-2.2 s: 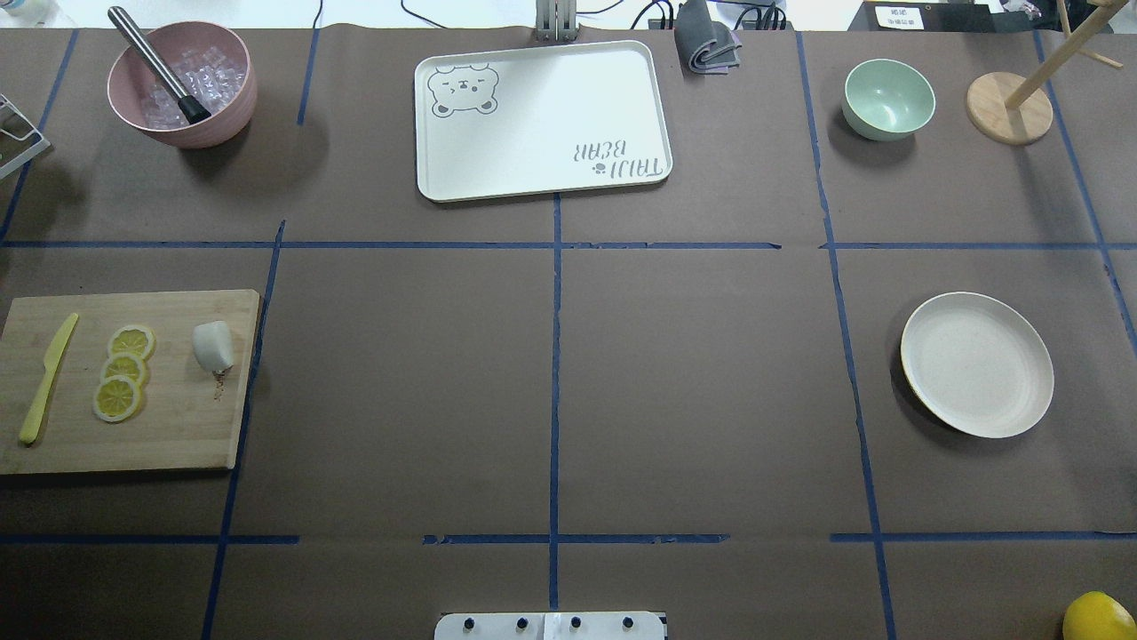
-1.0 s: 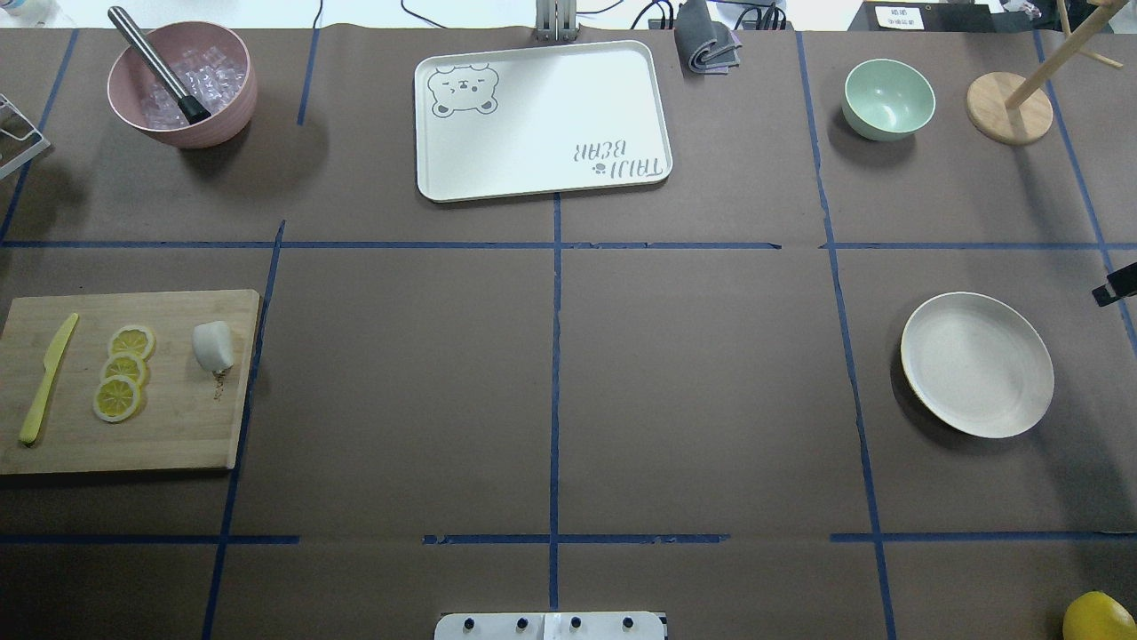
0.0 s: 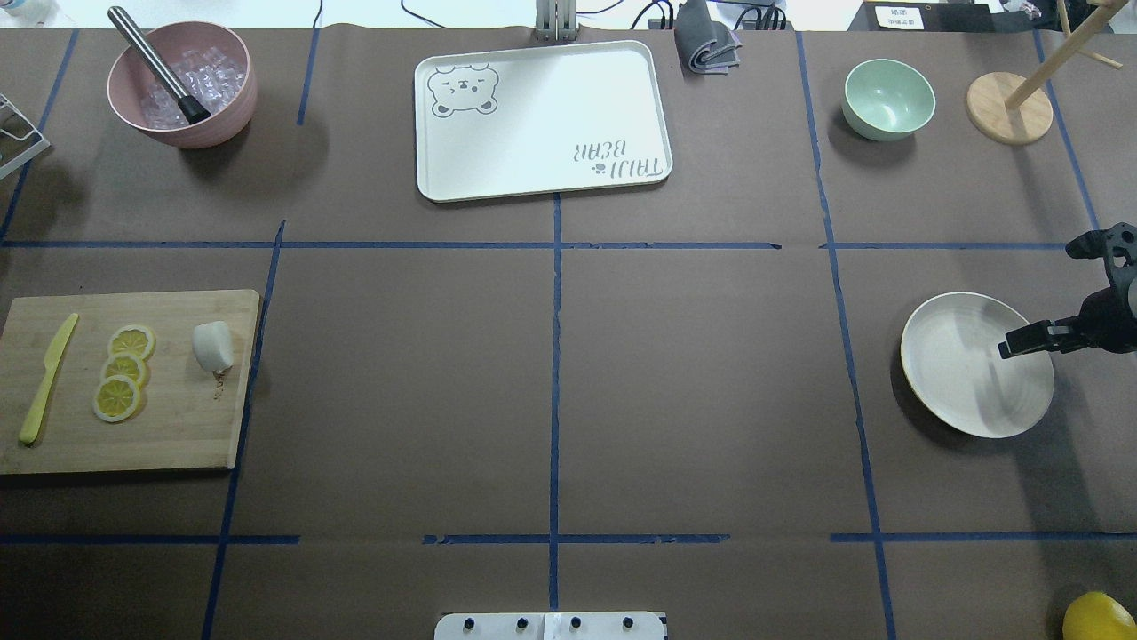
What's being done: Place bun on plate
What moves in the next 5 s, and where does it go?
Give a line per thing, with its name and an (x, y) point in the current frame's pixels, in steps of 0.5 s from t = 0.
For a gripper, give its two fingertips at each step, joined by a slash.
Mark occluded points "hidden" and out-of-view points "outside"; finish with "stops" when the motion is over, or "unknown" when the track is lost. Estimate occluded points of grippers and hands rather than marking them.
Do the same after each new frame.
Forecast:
round white plate: (977, 364) (955, 356) (927, 349) (787, 350) (647, 352) (546, 356) stops
robot's right gripper: (1002, 352)/(1057, 347) (1016, 353)/(1029, 351) (992, 330)/(996, 330) (832, 290)/(835, 291) (661, 323)/(664, 324) (616, 368)/(619, 368) (618, 362)/(656, 370) (720, 282)/(790, 280) (944, 228)/(1015, 203) outside outside

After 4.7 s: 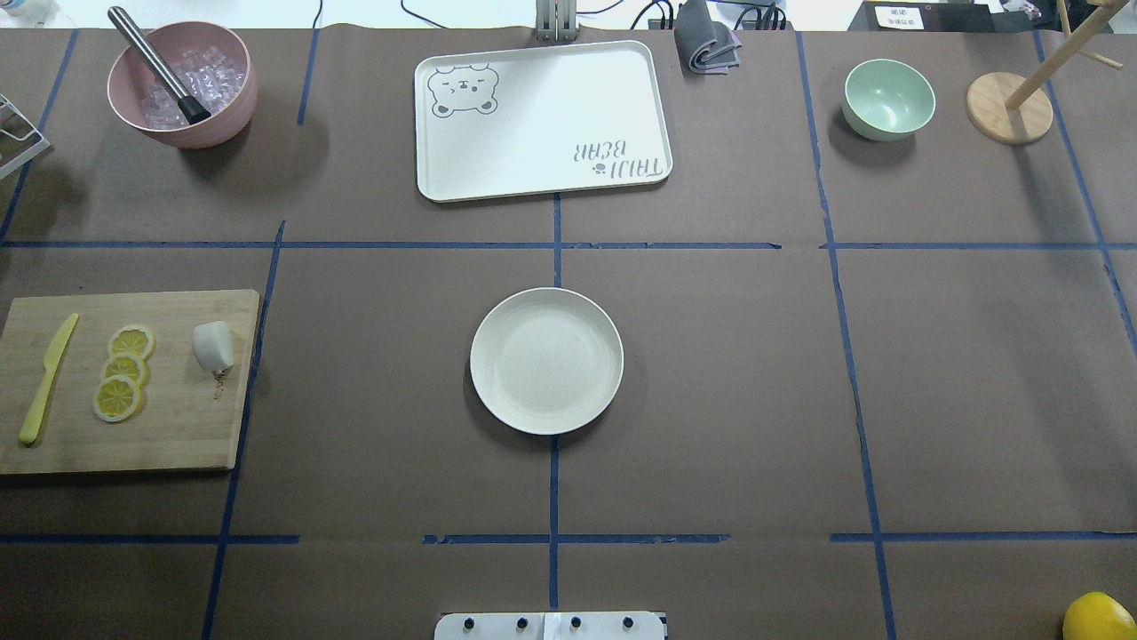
white bun: (213, 347) (213, 347) (213, 347) (213, 347) (213, 347) (213, 347) (246, 335) hidden hidden hidden hidden
robot's left gripper: outside outside outside/(53, 270) (107, 312)/(178, 307) (180, 348)/(249, 342) (199, 356)/(242, 352) (241, 344)/(248, 343) (362, 342)/(367, 341) (515, 358)/(520, 356) (541, 362)/(561, 354) (519, 368)/(580, 346)

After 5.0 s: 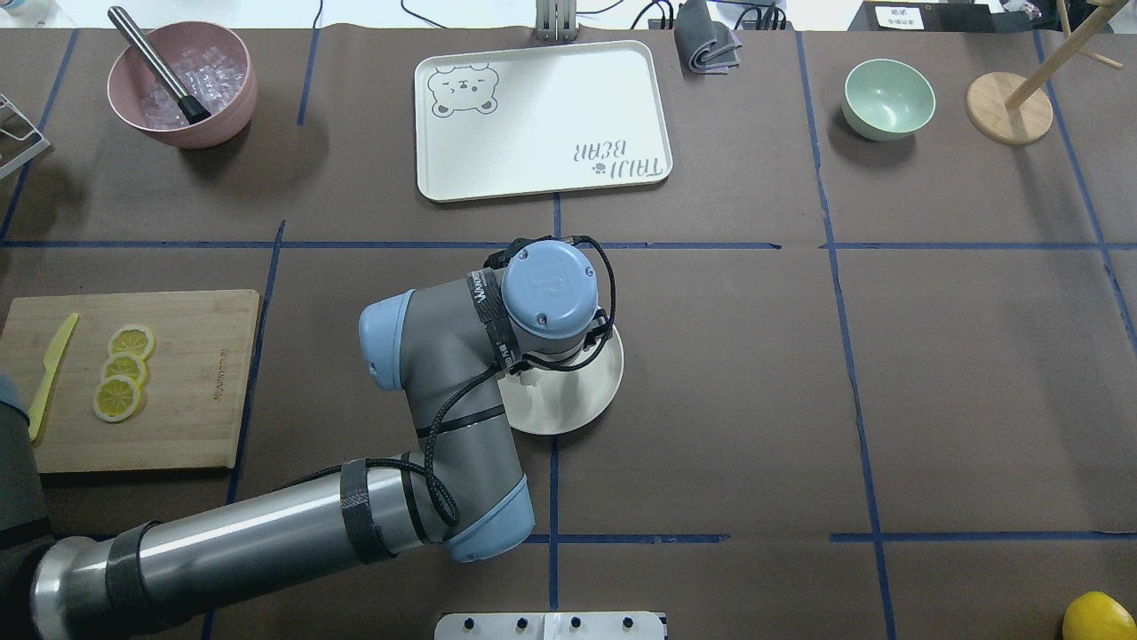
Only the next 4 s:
robot's left gripper: (519, 368)/(580, 346) (522, 367)/(585, 346) (479, 354)/(546, 341) (272, 314)/(342, 322) outside/(29, 284) outside outside outside outside

